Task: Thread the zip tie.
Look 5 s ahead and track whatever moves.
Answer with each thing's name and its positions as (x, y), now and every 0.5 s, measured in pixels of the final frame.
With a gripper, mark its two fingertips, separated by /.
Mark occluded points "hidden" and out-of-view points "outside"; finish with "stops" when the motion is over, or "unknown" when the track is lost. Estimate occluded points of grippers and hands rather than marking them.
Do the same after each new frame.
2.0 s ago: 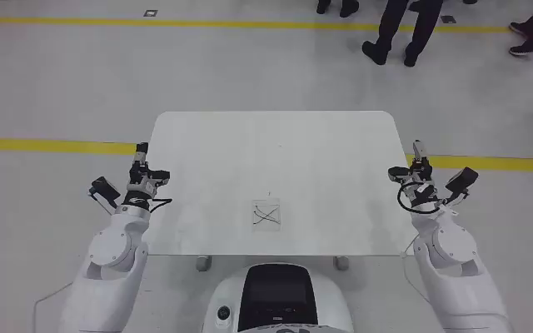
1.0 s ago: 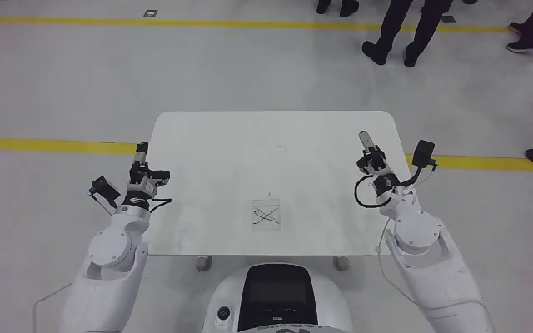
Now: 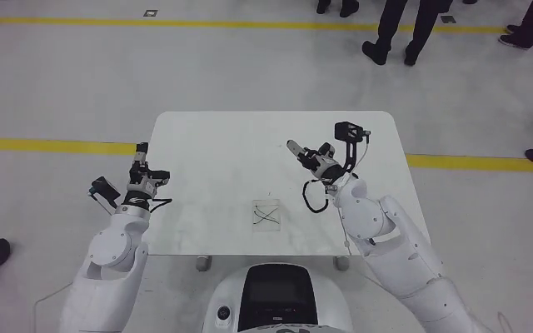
robot's right gripper: (286, 142)/(321, 150) (260, 168)/(303, 151) (262, 180)/(299, 149) (260, 203)/(287, 165) (254, 221)/(273, 181) (256, 224)/(274, 184) (254, 228)/(271, 189) (252, 230)/(268, 190) (255, 227)/(266, 198) (257, 220)/(264, 204) (259, 220)/(264, 209)

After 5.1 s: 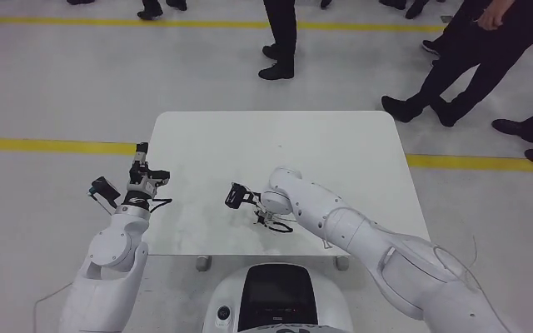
black zip tie: (265, 217) (265, 217) (265, 217) (265, 217) (265, 217) (264, 217) (262, 216) (259, 214) (254, 209) (246, 192) (242, 177)
robot's right gripper: (259, 220)/(263, 210) (259, 220)/(263, 212) (260, 218)/(261, 217) (258, 220)/(261, 213) (261, 218)/(261, 217) (261, 216)/(262, 216) (259, 216)/(259, 215) (257, 214)/(258, 214) (247, 207)/(248, 206) (237, 192)/(237, 192) (240, 173)/(240, 173)

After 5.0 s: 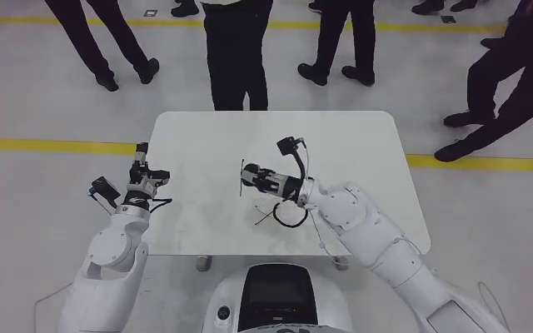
black zip tie: (242, 177) (245, 169) (249, 160) (251, 157) (244, 160) (232, 162) (229, 166) (227, 171) stops
robot's left gripper: (161, 173)/(142, 144) (161, 173)/(142, 144) (161, 173)/(142, 144) (174, 172)/(169, 145) (187, 178)/(192, 155) (200, 183)/(205, 161) (214, 186)/(214, 164) (220, 186)/(213, 162) (223, 185)/(215, 161) (226, 179)/(222, 164) (227, 178)/(224, 166)
robot's right gripper: (240, 173)/(240, 173) (248, 158)/(249, 158) (253, 152)/(253, 152) (253, 152)/(253, 152) (242, 155)/(243, 155) (234, 157)/(234, 157) (231, 161)/(232, 161) (230, 166)/(230, 167) (230, 168)/(231, 168) (232, 167)/(232, 168) (235, 166)/(235, 167)

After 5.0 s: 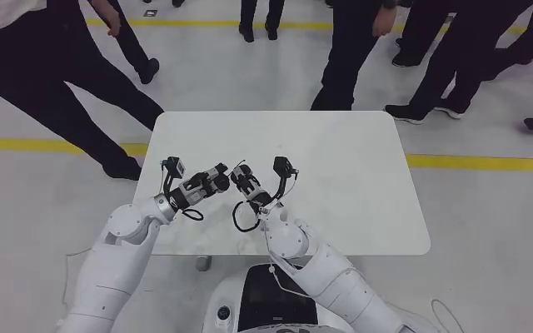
black zip tie: (232, 171) (231, 171) (229, 171) (222, 173) (208, 177) (199, 183) (200, 191) (207, 196) (211, 198) stops
robot's left gripper: (227, 178)/(224, 166) (227, 175)/(225, 169) (227, 173)/(227, 173) (222, 174)/(222, 174) (214, 176)/(214, 176) (194, 188)/(194, 188) (201, 195)/(201, 195) (207, 197)/(207, 196) stops
robot's right gripper: (235, 166)/(235, 167) (233, 166)/(233, 167) (232, 168)/(232, 168) (229, 166)/(236, 173) (227, 163)/(245, 182) (225, 175)/(235, 197) (226, 173)/(227, 202) (235, 167)/(230, 199) (232, 176)/(227, 197) (227, 185)/(225, 197) (228, 192)/(228, 192)

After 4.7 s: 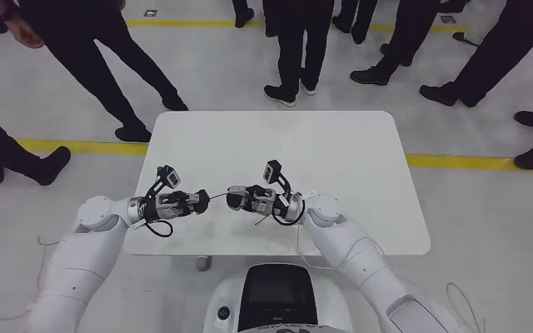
robot's left gripper: (209, 198)/(209, 198) (209, 198)/(209, 198) (211, 207)/(203, 189) (214, 214)/(201, 186) (221, 210)/(205, 182) (221, 207)/(204, 180) (223, 198)/(216, 185) (224, 195)/(219, 187) (222, 192)/(221, 190) stops
robot's right gripper: (228, 187)/(226, 196) (228, 192)/(228, 193) (228, 191)/(228, 191) (226, 190)/(226, 191) (224, 188)/(224, 188) (224, 189)/(224, 190) (227, 192)/(227, 192) (226, 194)/(226, 194) (224, 193)/(224, 194) (225, 190)/(225, 191) (251, 170)/(243, 198)

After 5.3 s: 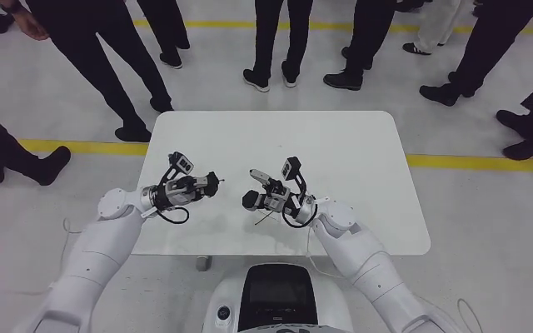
black zip tie: (208, 183) (201, 170) stops
robot's left gripper: (219, 180)/(218, 180) (211, 166)/(211, 165) stops
robot's right gripper: (253, 169)/(243, 199) (253, 169)/(243, 199) (233, 186)/(260, 203) (236, 189)/(267, 200) (249, 196)/(287, 195) (249, 199)/(290, 189) (248, 212)/(287, 193) (248, 218)/(283, 191) (251, 224)/(283, 193) (252, 226)/(280, 194) (257, 219)/(270, 204)

